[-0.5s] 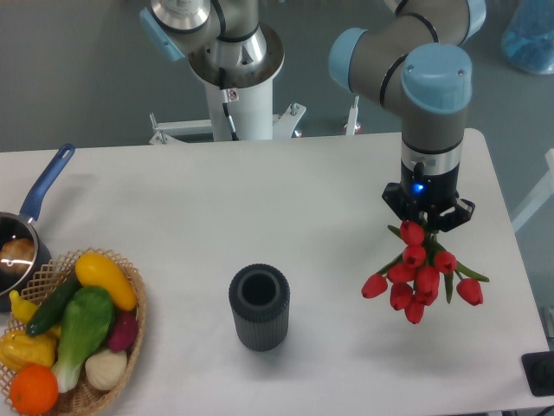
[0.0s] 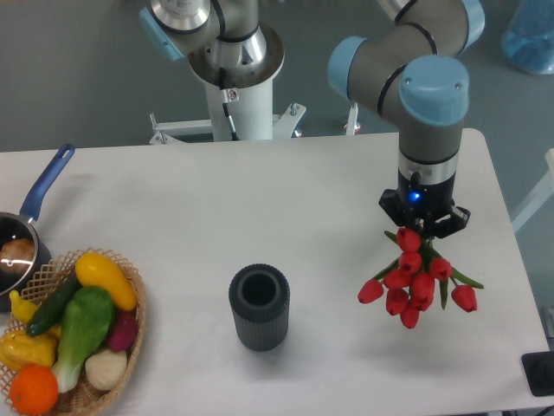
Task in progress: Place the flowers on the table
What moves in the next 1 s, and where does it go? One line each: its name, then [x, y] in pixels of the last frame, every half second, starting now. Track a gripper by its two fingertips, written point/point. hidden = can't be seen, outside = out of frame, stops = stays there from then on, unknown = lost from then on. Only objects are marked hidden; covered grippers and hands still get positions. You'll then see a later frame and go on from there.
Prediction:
red tulip bouquet: [416, 277] [394, 296] [376, 325]
black robot gripper: [418, 242]/[428, 245] [399, 263]/[409, 266] [374, 257]/[422, 276]

